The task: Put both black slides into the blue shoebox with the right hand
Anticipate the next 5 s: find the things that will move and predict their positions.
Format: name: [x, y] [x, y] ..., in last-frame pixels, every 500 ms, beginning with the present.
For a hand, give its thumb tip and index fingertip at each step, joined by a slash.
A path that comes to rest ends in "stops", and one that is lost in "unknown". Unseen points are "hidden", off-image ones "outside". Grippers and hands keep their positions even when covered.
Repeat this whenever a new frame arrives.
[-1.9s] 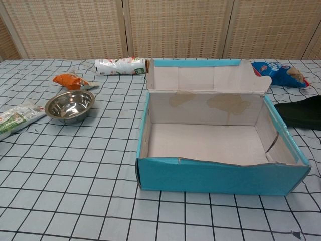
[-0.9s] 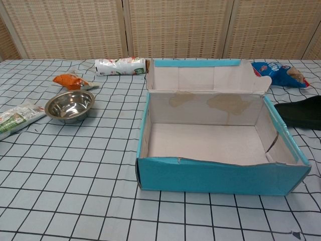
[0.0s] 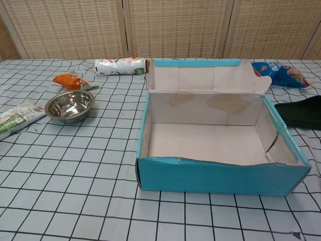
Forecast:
black slide sandal: hidden hidden hidden hidden hidden hidden [295, 68] [223, 87] [192, 116] [202, 136] [213, 149]
right robot hand: outside outside outside outside outside outside outside [237, 104]/[213, 63] [223, 127]/[198, 87] [231, 147]/[204, 110] [239, 160]/[211, 127]

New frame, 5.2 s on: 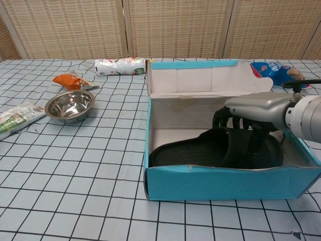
blue shoebox: [227, 135] [215, 135] stops
black slide sandal: [217, 152] [200, 149] stops
black slide sandal: [315, 113] [315, 113] [315, 113] [315, 113] [315, 113] [315, 113] [320, 100] [311, 64] [270, 42] [210, 71] [202, 100]
right robot hand: [242, 164]/[214, 132] [235, 149]/[203, 93] [275, 98]/[256, 59] [312, 80]/[315, 64] [320, 122]/[312, 86] [320, 122]/[305, 95] [320, 109]/[317, 87] [320, 76]/[309, 45] [293, 60]/[266, 19] [229, 92]/[201, 51] [220, 120]/[191, 81]

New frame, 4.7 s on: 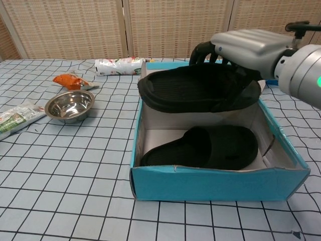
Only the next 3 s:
blue shoebox: [215, 135] [218, 134] [227, 134] [238, 134] [245, 133] [245, 135] [243, 137]
black slide sandal: [200, 150] [202, 150] [211, 149] [220, 149] [228, 149] [227, 151] [225, 152]
black slide sandal: [200, 88] [205, 110] [213, 128] [222, 136] [229, 138] [230, 135] [229, 132]
right robot hand: [217, 108]/[190, 69] [222, 130]/[192, 92] [229, 149]/[197, 109] [234, 155]/[204, 118] [239, 157]/[209, 123] [237, 151]/[207, 112] [238, 138]/[207, 85]

